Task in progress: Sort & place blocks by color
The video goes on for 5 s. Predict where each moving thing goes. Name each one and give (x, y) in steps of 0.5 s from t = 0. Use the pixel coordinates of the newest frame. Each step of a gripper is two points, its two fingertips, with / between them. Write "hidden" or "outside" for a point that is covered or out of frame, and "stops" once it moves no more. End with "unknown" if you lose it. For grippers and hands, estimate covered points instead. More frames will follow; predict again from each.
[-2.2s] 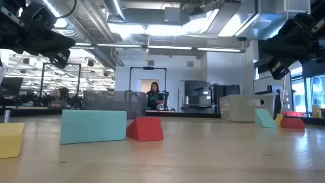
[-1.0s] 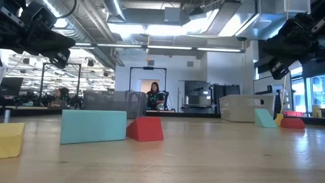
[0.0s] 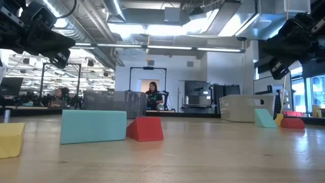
robot's right gripper: (263, 49)/(262, 50) (263, 49)/(262, 50) (263, 49)/(262, 50) (263, 49)/(262, 50) (263, 49)/(262, 50) (263, 49)/(262, 50) (263, 49)/(262, 50) (263, 49)/(262, 50) (258, 29)/(257, 30) outside (235, 3)/(238, 21)

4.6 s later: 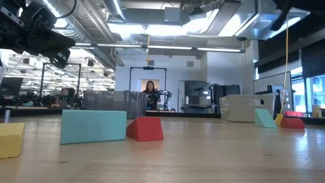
robot's left gripper: (73, 44)/(73, 44) (73, 44)/(73, 44) (73, 44)/(73, 44) (73, 44)/(73, 44) (73, 44)/(73, 44) (73, 44)/(73, 44) (73, 44)/(73, 44) (74, 44)/(74, 44) outside outside outside
robot's right gripper: outside (237, 18)/(245, 35) (251, 84)/(267, 88) (248, 107)/(266, 107) (253, 117)/(272, 117) (248, 117)/(266, 119) (253, 109)/(261, 110) (213, 7)/(213, 18) outside outside outside

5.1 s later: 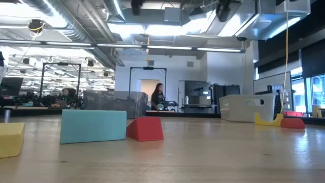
teal wedge block: hidden (181, 1) (179, 1) (178, 2) (165, 3) (144, 3) (132, 5) (123, 47) (117, 93) hidden hidden
robot's left gripper: outside (182, 7)/outside (181, 9)/outside (181, 7)/outside (162, 9)/(164, 0) (139, 5)/outside (135, 3)/outside (120, 59)/(124, 58) (119, 100)/(125, 99) (114, 105)/(122, 105) (121, 94)/(132, 92)
robot's right gripper: outside outside outside outside outside/(197, 11) outside/(222, 1) outside outside/(220, 4) outside/(214, 14) outside/(211, 18) outside/(211, 18)

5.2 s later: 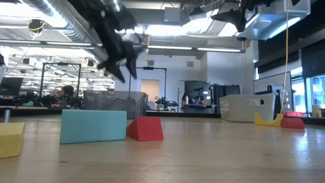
flat teal plank: hidden hidden hidden hidden hidden hidden hidden hidden hidden (297, 32) (208, 45)
robot's left gripper: (127, 79)/(137, 75) (148, 12)/outside (139, 11)/outside (139, 13)/outside (139, 15)/outside (139, 15)/outside (139, 15)/outside (139, 15)/outside (138, 15)/outside (139, 12)/outside (159, 27)/(166, 7)
robot's right gripper: outside/(211, 18) outside/(211, 18) outside/(211, 16) outside/(227, 12) outside outside outside outside outside (320, 33)/(307, 46) (211, 52)/(210, 56)

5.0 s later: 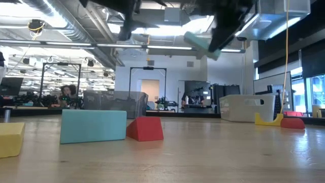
flat teal plank: (202, 46) (184, 50) (183, 51) (178, 49) (175, 53) (148, 34) (144, 26) (129, 64) (126, 94) (127, 104) (124, 110)
robot's left gripper: (161, 28)/(167, 9) (167, 51)/(177, 32) (167, 58)/(178, 40) (171, 52)/(175, 45) (168, 51)/(170, 48) (145, 29)/(147, 27) (140, 23)/(141, 20) (124, 64)/(126, 63) (122, 91)/(124, 90) (123, 82)/(129, 78) (138, 34)/(143, 26)
robot's right gripper: (209, 54)/(208, 58) (192, 58)/(191, 60) (190, 59)/(190, 61) (185, 57)/(186, 59) (200, 57)/(198, 61) (237, 57)/(236, 69) outside/(215, 13) outside/(215, 20) (220, 0)/(216, 28) stops

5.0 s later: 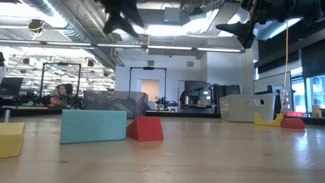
teal rectangular block: (93, 127) (93, 127) (93, 127) (93, 126) (93, 126) (93, 126) (94, 123) (114, 80) (141, 21) (136, 28) (131, 36)
robot's left gripper: (138, 34)/(143, 26) (116, 1)/outside (109, 39)/(104, 2) (97, 95)/(104, 81) (101, 95)/(109, 93) (93, 111)/(99, 114) (82, 132)/(83, 142) (106, 81)/(105, 83) (159, 7)/(162, 2) (179, 15)/(181, 6) (163, 19)/(165, 11)
robot's right gripper: outside/(216, 27) outside/(219, 18) outside/(223, 1) outside/(223, 8) outside/(224, 13) outside/(224, 13) outside/(224, 15) outside/(225, 18) outside/(223, 21) outside/(221, 14) outside/(218, 13)

